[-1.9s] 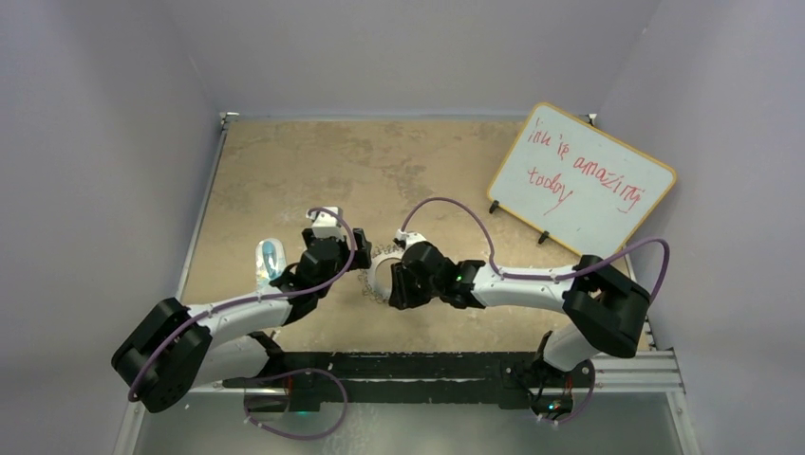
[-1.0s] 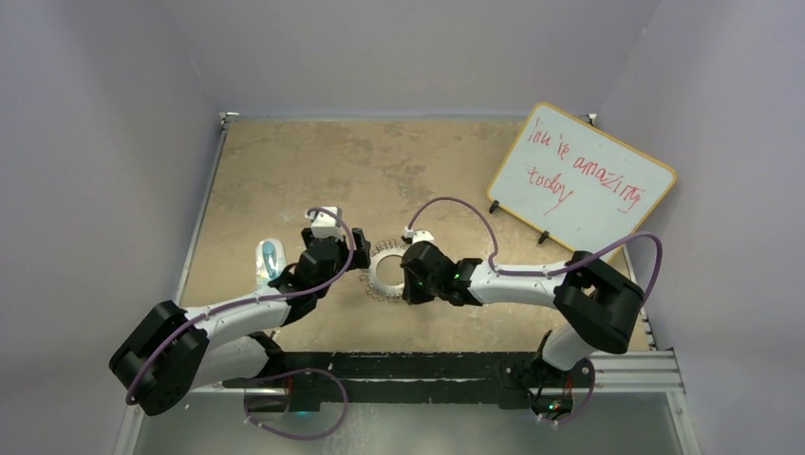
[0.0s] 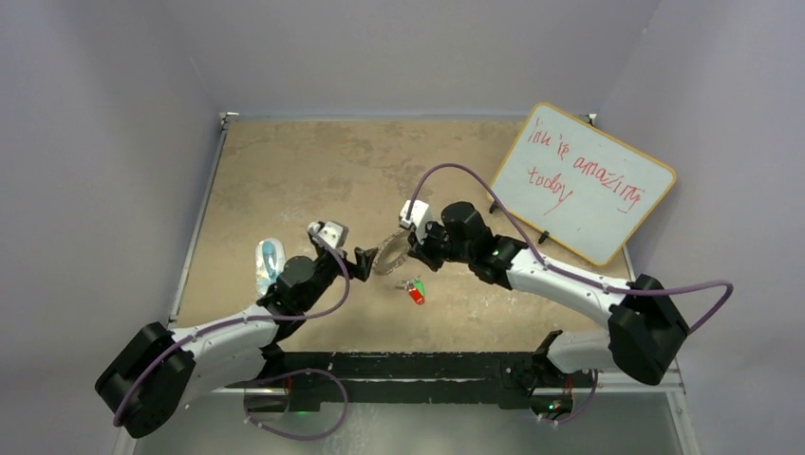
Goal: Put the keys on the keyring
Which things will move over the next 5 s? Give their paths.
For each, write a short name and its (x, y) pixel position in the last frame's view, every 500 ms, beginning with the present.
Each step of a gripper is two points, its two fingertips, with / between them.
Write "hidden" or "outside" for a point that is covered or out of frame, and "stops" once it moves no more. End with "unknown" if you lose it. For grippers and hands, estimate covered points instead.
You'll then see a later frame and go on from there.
large metal keyring disc with small rings: (392, 254) (396, 269) (397, 275) (396, 277) (398, 276) (398, 275) (398, 271) (398, 268) (396, 264) (385, 250) (388, 256)
robot's left gripper: (346, 232)/(376, 247) (377, 236)/(391, 261) (395, 247)/(398, 259) (405, 254)/(405, 262) (406, 254)/(406, 260) (404, 253)/(404, 255) (401, 251)/(402, 253) (398, 253)/(399, 255) (392, 245)/(393, 246) (383, 232)/(384, 233) (383, 234)/(384, 235)
robot's right gripper: (409, 252)/(409, 252) (406, 257)/(406, 257) (405, 263)/(405, 263) (405, 264)/(405, 264) (405, 263)/(405, 263) (404, 263)/(404, 251) (407, 252)/(412, 223) (407, 245)/(409, 236) (405, 252)/(406, 241) (400, 241)/(400, 234) (388, 237)/(388, 236)

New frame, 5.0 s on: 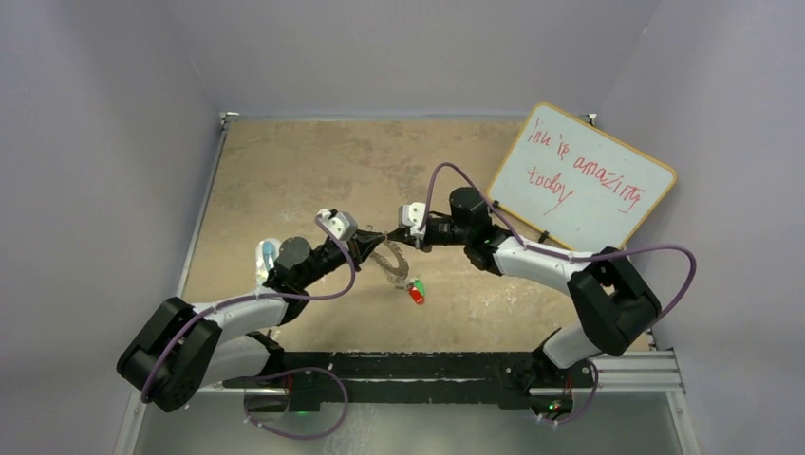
large metal keyring disc with small rings: (389, 256) (385, 253) (359, 232) (360, 236) (363, 240) (364, 241) (367, 243) (368, 246) (372, 260) (377, 269) (380, 272)
key with green tag: (418, 287) (418, 287) (418, 287) (418, 287) (418, 287) (418, 287) (418, 276) (419, 243) (424, 239) (415, 248) (403, 260)
robot's left gripper: (383, 234)/(384, 235) (378, 229)/(379, 230) (355, 212)/(356, 213) (357, 215)/(358, 216) (359, 220)/(360, 221) (359, 219)/(360, 220) (359, 219)/(360, 220) (361, 223)/(363, 224) (380, 233)/(381, 234) (392, 246)/(392, 247) (393, 255)/(394, 256)
robot's right gripper: (387, 236)/(387, 235) (387, 225)/(388, 217) (395, 216)/(411, 191) (415, 228)/(438, 218) (419, 265)/(426, 265) (417, 276)/(421, 276) (418, 279)/(418, 279) (423, 239)/(423, 239) (429, 230)/(429, 230) (419, 240)/(419, 240) (406, 256)/(406, 256)

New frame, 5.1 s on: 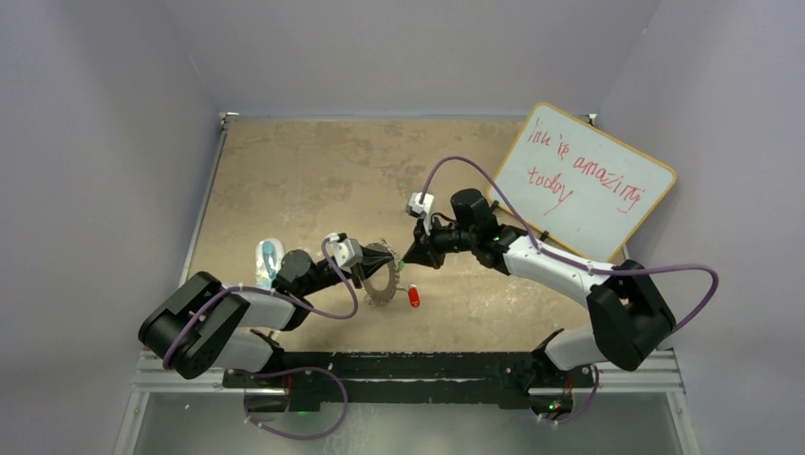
robot's right gripper: (404, 258)/(404, 258) (401, 262)/(401, 262) (401, 262)/(401, 262) (400, 257)/(400, 257) (401, 258)/(401, 258) (400, 262)/(403, 253) (403, 255)/(406, 241) (397, 262)/(397, 257) (395, 265)/(395, 263) (394, 263)/(394, 258) (394, 260)/(393, 255)

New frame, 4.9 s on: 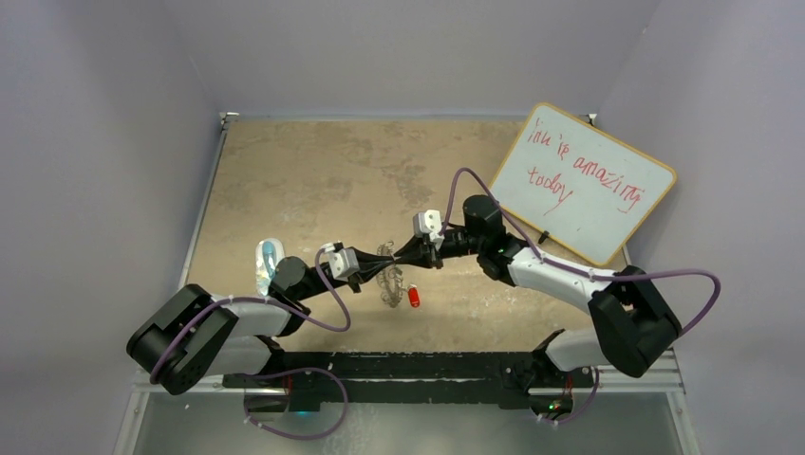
robot's right gripper: (394, 260)/(393, 255) (394, 261)/(394, 259) (396, 257)/(396, 257) (410, 258)/(410, 258) (402, 266)/(402, 266) (402, 267)/(402, 267) (403, 264)/(403, 258) (404, 257)/(405, 247) (399, 263)/(399, 252) (397, 269)/(396, 263) (394, 262)/(394, 262)

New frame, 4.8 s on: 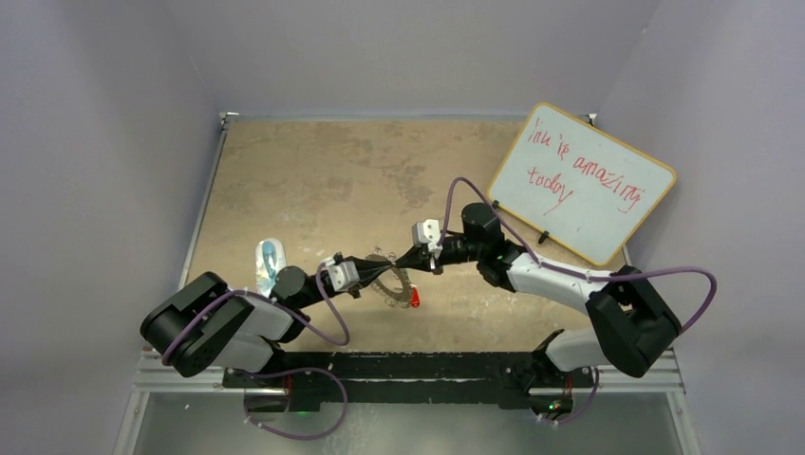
robot's right gripper: (394, 263)/(394, 263) (397, 252)/(397, 252) (406, 269)/(406, 269) (403, 272)/(403, 272) (403, 272)/(403, 272) (405, 272)/(405, 272) (404, 272)/(404, 272) (402, 267)/(405, 249) (405, 267)/(406, 249) (399, 267)/(398, 259) (397, 265)/(397, 265)

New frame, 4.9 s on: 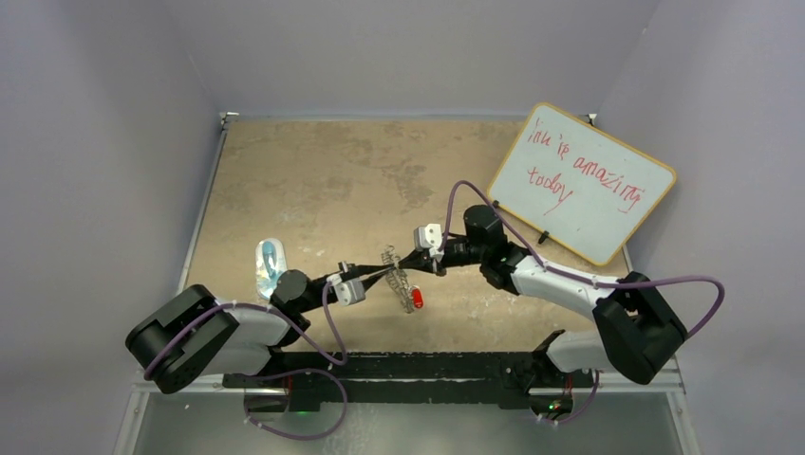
large metal keyring disc with small rings: (399, 280) (398, 279) (394, 275) (385, 302) (382, 300) (380, 298) (385, 290) (390, 282) stops
robot's right gripper: (397, 265)/(397, 264) (398, 263)/(398, 263) (404, 252)/(404, 252) (407, 275)/(407, 275) (402, 273)/(402, 273) (403, 273)/(403, 273) (408, 260)/(410, 248) (403, 267)/(402, 257) (399, 266)/(398, 259) stops

